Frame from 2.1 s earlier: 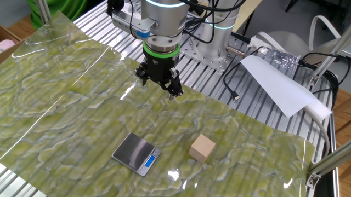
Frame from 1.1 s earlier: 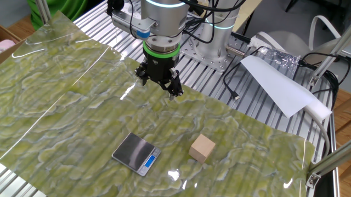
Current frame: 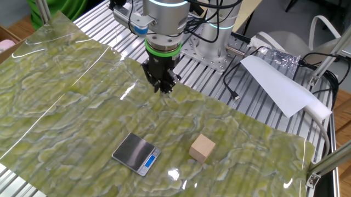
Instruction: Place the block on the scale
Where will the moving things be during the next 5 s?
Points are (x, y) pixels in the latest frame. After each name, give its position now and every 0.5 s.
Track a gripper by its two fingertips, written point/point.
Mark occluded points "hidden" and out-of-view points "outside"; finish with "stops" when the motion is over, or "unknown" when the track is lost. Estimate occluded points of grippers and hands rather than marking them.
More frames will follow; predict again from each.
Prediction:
gripper: (162, 95)/(156, 91) (159, 94)/(159, 94) (162, 93)/(162, 93) (171, 94)/(171, 94) (182, 96)/(182, 96) (188, 100)/(188, 100) (196, 102)/(196, 102) (199, 104)/(199, 104) (200, 107)/(200, 107) stops

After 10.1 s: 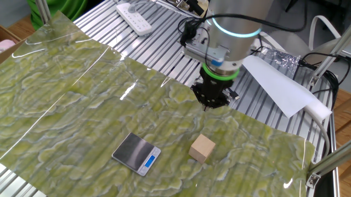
gripper: (207, 110)/(207, 110) (209, 112)/(209, 112) (214, 122)/(214, 122) (213, 128)/(213, 128) (213, 132)/(213, 132) (212, 134)/(212, 134) (211, 137)/(211, 137) (209, 139)/(209, 139) (209, 141)/(209, 141) (209, 142)/(209, 142) (208, 144)/(208, 144)

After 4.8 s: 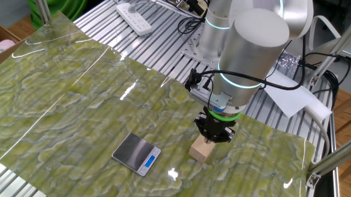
gripper: (208, 143)/(208, 143) (211, 144)/(208, 143) (213, 147)/(205, 141) (219, 150)/(200, 137) (222, 151)/(197, 134) (222, 152)/(197, 134) (221, 153)/(196, 136) (220, 154)/(195, 136) (219, 153)/(196, 137) (217, 153)/(197, 139) (214, 151)/(199, 142)

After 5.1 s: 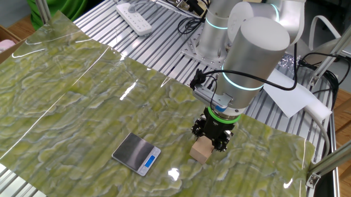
wooden block: (202, 149) (202, 149) (203, 149) (203, 149) (203, 147) (203, 146) (201, 144) (199, 142) (197, 142) (193, 142) (189, 143)
gripper: (214, 151)/(199, 142) (214, 151)/(200, 142) (214, 151)/(200, 141) (215, 150)/(201, 140) (215, 149)/(201, 139) (214, 147)/(200, 137) (214, 145)/(200, 135) (212, 142)/(197, 132) (207, 143)/(192, 134) (204, 144)/(189, 134) (200, 145)/(184, 135)

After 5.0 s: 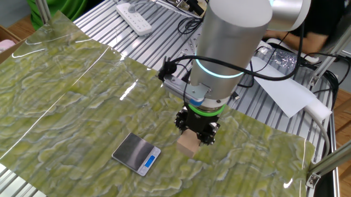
wooden block: (189, 143) (182, 141) (178, 142) (176, 140) (171, 141) stops
gripper: (199, 144)/(183, 135) (192, 141)/(176, 132) (189, 141)/(172, 133) (187, 140)/(170, 131) (182, 141)/(165, 132) stops

